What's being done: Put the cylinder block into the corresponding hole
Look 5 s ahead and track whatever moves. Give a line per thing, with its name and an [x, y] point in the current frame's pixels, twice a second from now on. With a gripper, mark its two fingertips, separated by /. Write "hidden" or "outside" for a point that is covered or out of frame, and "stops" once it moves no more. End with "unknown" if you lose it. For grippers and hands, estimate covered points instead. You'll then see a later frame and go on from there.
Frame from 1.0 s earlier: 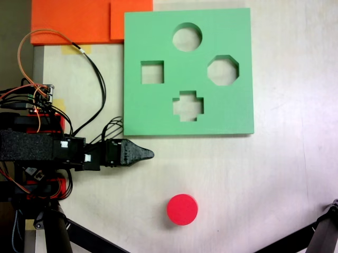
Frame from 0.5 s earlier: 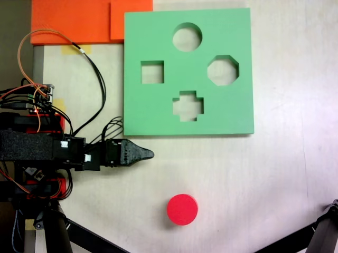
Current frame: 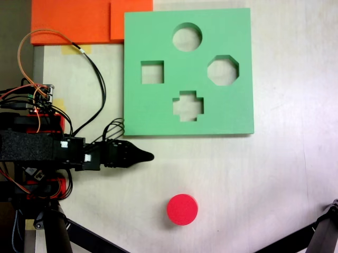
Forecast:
red cylinder block: [183, 209] [183, 209] [183, 209] [183, 209] [183, 209] [186, 206] [189, 203] [186, 196] [193, 100] [182, 30] [181, 24]
black robot gripper: [153, 157]/[153, 157] [155, 145]/[147, 184] [168, 160]/[151, 199] [181, 175]/[155, 215] [194, 190]/[160, 230] [198, 189]/[172, 226] [201, 189]/[184, 222] [198, 181]/[182, 217] [193, 80]/[201, 120] [178, 14]/[197, 40] [177, 8]/[196, 31]

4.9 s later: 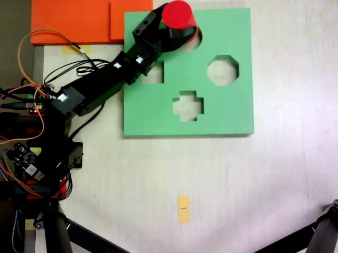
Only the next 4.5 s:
red cylinder block: [180, 22] [184, 29] [186, 32] stops
black robot gripper: [176, 6]/[195, 29] [182, 14]/[200, 37] [182, 17]/[200, 42] [180, 20]/[200, 55] [170, 54]/[184, 82] [161, 104]/[167, 118] [156, 142]/[156, 142] [153, 142]/[153, 142] [153, 142]/[153, 142] [153, 157]/[153, 157]

